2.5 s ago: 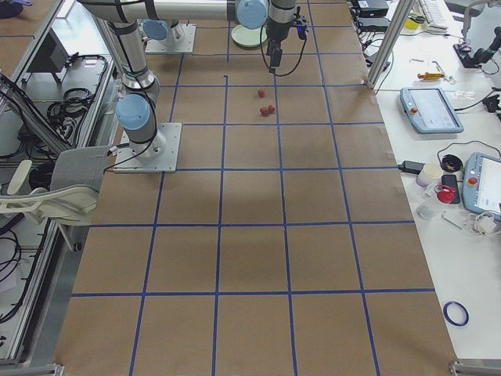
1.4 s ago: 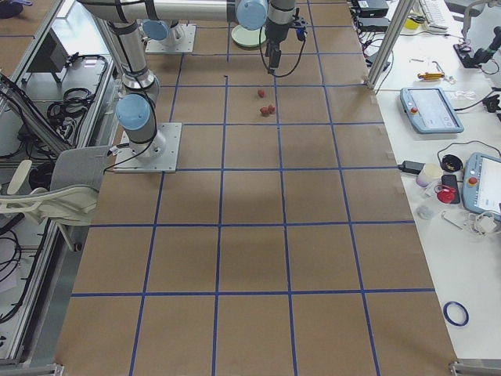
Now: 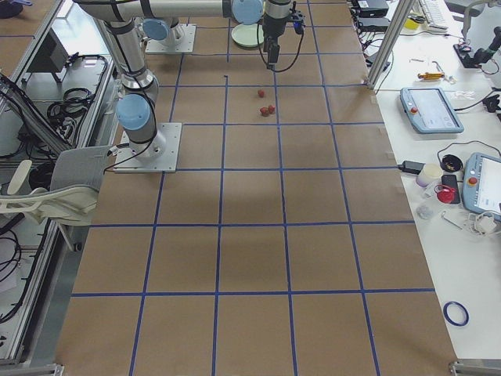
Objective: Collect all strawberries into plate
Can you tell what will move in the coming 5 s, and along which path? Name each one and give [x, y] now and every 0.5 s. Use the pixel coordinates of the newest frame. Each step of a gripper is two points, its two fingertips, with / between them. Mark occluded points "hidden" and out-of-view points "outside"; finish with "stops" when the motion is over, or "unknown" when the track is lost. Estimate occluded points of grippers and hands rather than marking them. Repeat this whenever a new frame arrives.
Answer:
robot's right gripper: [266, 53]/[269, 69] [269, 56]/[272, 71] [270, 59]/[273, 75] [270, 67]/[273, 83] [274, 81]/[277, 96] [270, 90]/[274, 105] [270, 96]/[275, 111] [270, 100]/[275, 114] [269, 102]/[274, 115] [269, 105]/[273, 115] [271, 107]/[273, 113]

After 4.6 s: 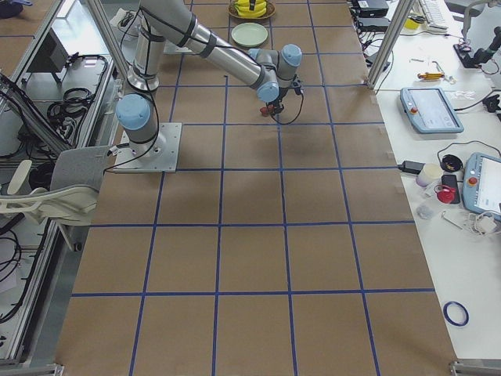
red strawberry: [271, 109] [273, 108] [274, 97] [273, 79] [271, 69] [267, 71] [264, 72] stops
robot's left gripper: outside/[253, 10] outside/[253, 9] outside/[255, 6] outside outside outside outside stops
robot's right gripper: [269, 106]/[272, 115] [272, 106]/[274, 112] [279, 92]/[281, 98] [278, 70]/[280, 75] [268, 67]/[271, 72] [263, 67]/[266, 72] [261, 70]/[264, 75] [260, 64]/[266, 74] [264, 63]/[273, 74] [263, 81]/[271, 92] [262, 83]/[262, 95]

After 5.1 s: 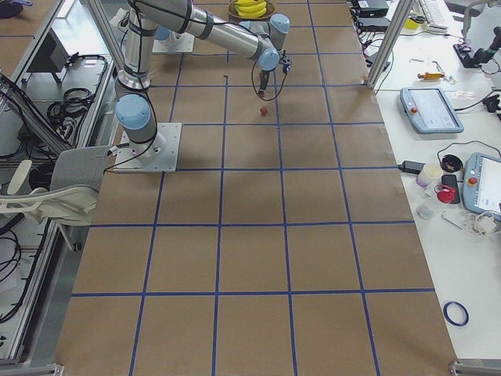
red strawberry: [261, 93] [261, 93] [261, 93] [261, 93] [262, 92] [269, 80] [273, 70] [267, 65] [260, 60] [260, 64] [261, 68]
robot's left gripper: outside/[257, 1] outside/[257, 1] outside/[256, 3] outside/[255, 5] outside/[255, 5] outside/[255, 4] outside/[257, 1] outside stops
robot's right gripper: [262, 82]/[261, 94] [261, 82]/[257, 93] [258, 86]/[253, 97] [260, 89]/[257, 98] [260, 93]/[258, 98] [266, 89]/[264, 93] [274, 70]/[273, 74] [266, 59]/[266, 63] [257, 56]/[258, 61] [254, 58]/[255, 64] [254, 58]/[255, 65]

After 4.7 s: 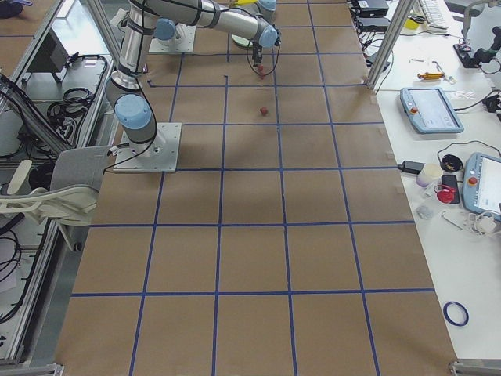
red strawberry: [264, 111] [264, 111] [264, 111] [264, 111] [264, 111] [264, 111] [264, 111] [264, 111] [266, 109] [274, 100] [272, 75]
robot's right gripper: [254, 59]/[255, 66] [252, 52]/[254, 63] [262, 56]/[265, 69] [269, 77]/[274, 91] [267, 92]/[269, 106] [261, 99]/[263, 114] [260, 102]/[262, 117] [259, 107]/[261, 117] [261, 110]/[262, 114] [272, 101]/[273, 104] [273, 74]/[274, 77]

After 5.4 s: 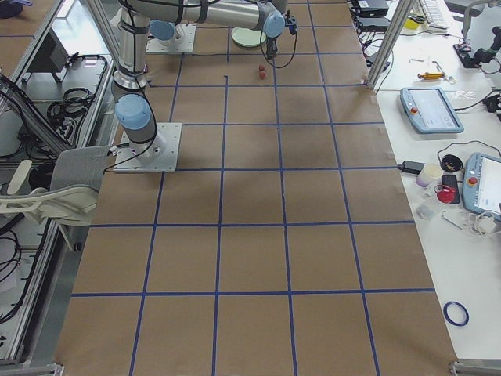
robot's left gripper: outside outside outside outside outside outside outside outside outside/[262, 3] [264, 3]/[266, 13] [267, 14]/[269, 25]
robot's right gripper: [268, 56]/[269, 60] [264, 48]/[265, 52] [260, 51]/[261, 55] [257, 55]/[258, 59] [256, 56]/[257, 61] [252, 43]/[256, 55] [263, 44]/[267, 58] [279, 51]/[281, 65] [282, 59]/[284, 73] [280, 61]/[281, 75] [276, 52]/[277, 67]

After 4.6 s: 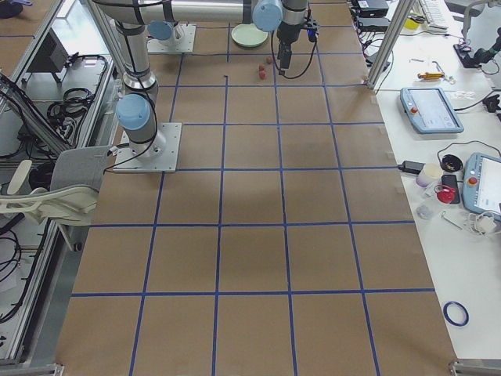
robot's left gripper: [265, 4]/[266, 15] [267, 15]/[270, 26] [273, 27]/[276, 37] [277, 41]/[280, 51] [275, 49]/[279, 59] [274, 52]/[278, 62] [272, 53]/[276, 63] [270, 55]/[273, 65] [269, 56]/[271, 64] [269, 56]/[270, 60] [269, 37]/[269, 42]
robot's right gripper: [280, 60]/[281, 74] [275, 51]/[276, 66] [272, 49]/[273, 64] [270, 50]/[271, 65] [267, 52]/[269, 66] stops

